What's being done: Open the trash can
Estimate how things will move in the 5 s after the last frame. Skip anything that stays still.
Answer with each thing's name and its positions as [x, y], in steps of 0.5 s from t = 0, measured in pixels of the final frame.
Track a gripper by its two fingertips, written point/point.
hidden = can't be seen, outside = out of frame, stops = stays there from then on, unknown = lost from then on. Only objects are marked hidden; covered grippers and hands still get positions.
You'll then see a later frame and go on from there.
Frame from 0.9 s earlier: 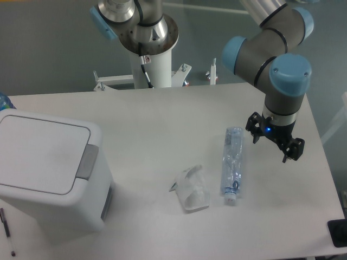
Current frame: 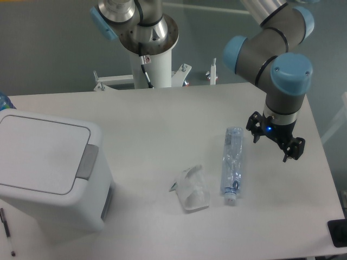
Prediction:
white trash can lid: [39, 154] [39, 154] [39, 154] [39, 154] [39, 154] [39, 154] [39, 154] [39, 154] [39, 154] [39, 154] [4, 129]
gripper: [286, 158]/[259, 141] [286, 158]/[256, 144] [277, 164]/[242, 154] [252, 172]/[215, 163] [213, 186]/[171, 179] [155, 186]/[113, 174] [143, 176]/[102, 163] [142, 184]/[102, 171] [138, 183]/[98, 169] [131, 182]/[92, 168] [132, 182]/[92, 169]

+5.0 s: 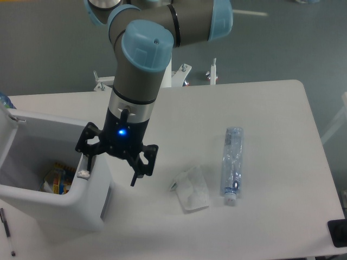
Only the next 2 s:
gripper: [132, 182]/[92, 169] [144, 184]/[103, 171] [182, 191]/[140, 182] [254, 186]/[216, 179] [275, 173]/[240, 162]

